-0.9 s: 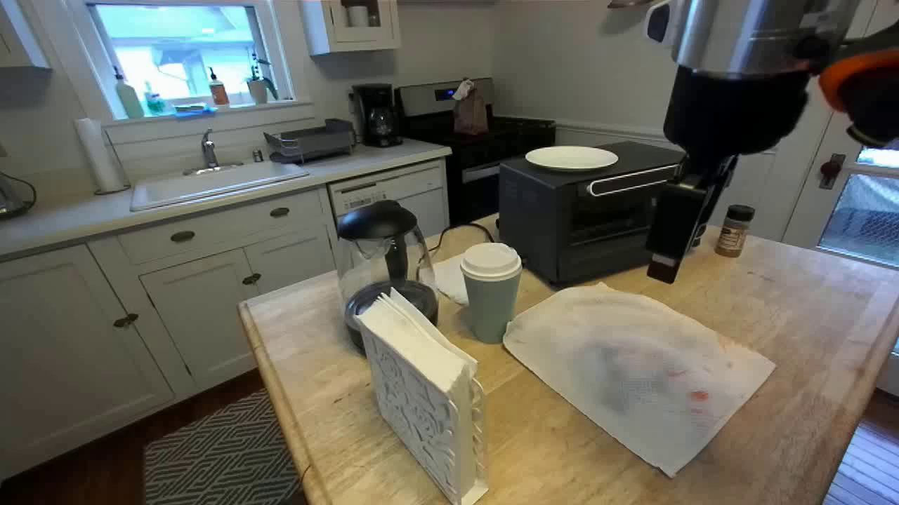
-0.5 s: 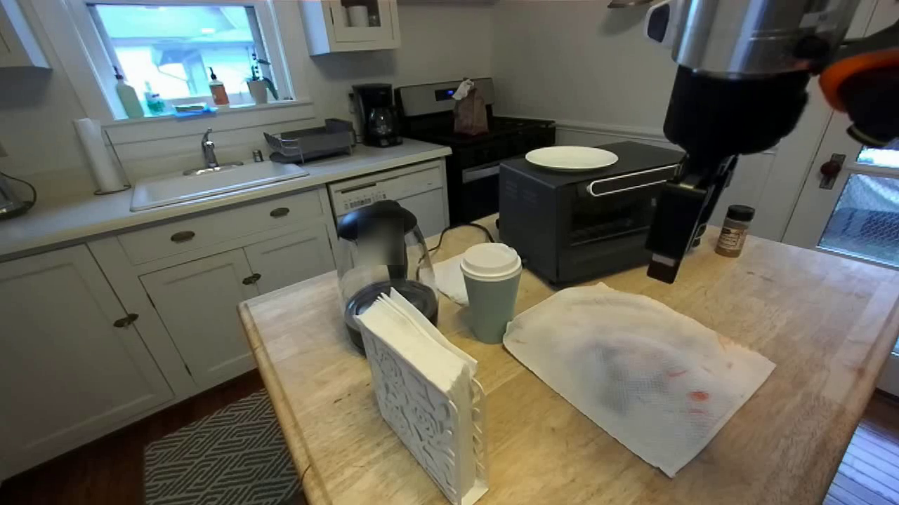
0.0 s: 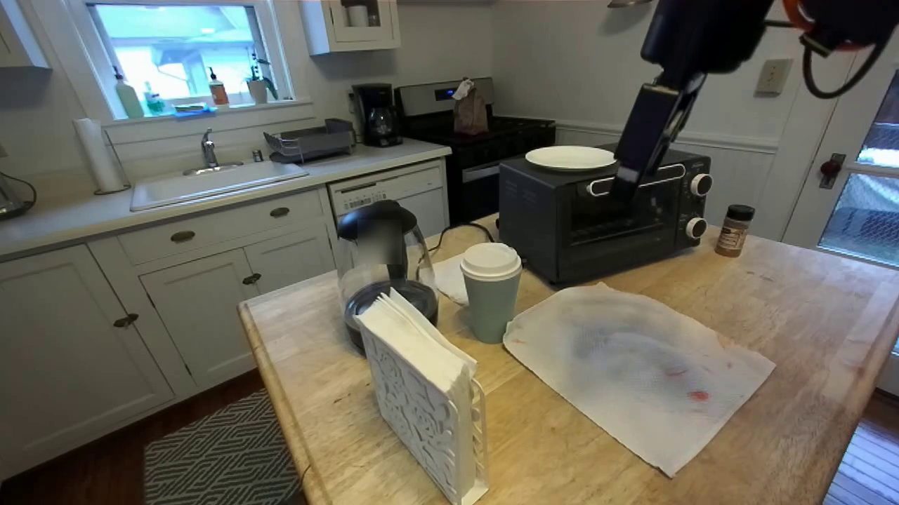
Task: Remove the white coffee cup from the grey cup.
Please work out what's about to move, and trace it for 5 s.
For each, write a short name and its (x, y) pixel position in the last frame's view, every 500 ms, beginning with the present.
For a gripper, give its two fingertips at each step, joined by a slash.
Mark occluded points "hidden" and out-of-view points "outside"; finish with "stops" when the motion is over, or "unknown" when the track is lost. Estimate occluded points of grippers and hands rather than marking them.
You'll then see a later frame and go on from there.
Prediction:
gripper: (643, 172)/(620, 198) (604, 143)/(576, 150) (598, 152)/(567, 158) (570, 188)/(537, 195) (561, 200)/(529, 209) (554, 200)/(521, 209) (540, 219)/(511, 229) (528, 240)/(509, 248) (516, 237)/(501, 243) (505, 246)/(501, 248) (498, 245)/(498, 245)

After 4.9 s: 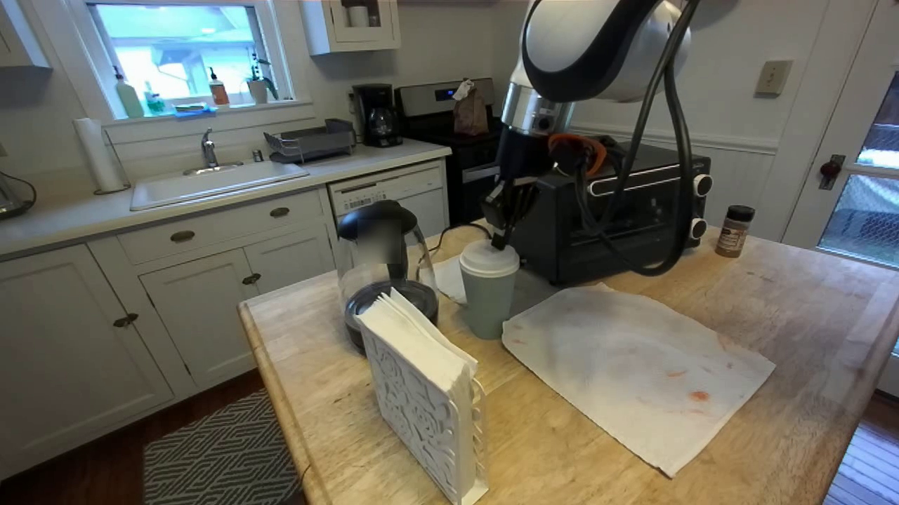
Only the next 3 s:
white lidded coffee cup: (489, 285) (481, 262) (478, 226) (481, 239) (485, 271) (477, 324) (472, 352)
gripper: (500, 246)/(499, 247) (492, 225)/(491, 225) (490, 188)/(489, 188) (494, 154)/(493, 154) (497, 218)/(496, 219) (483, 282)/(483, 283) (479, 306)/(476, 311)

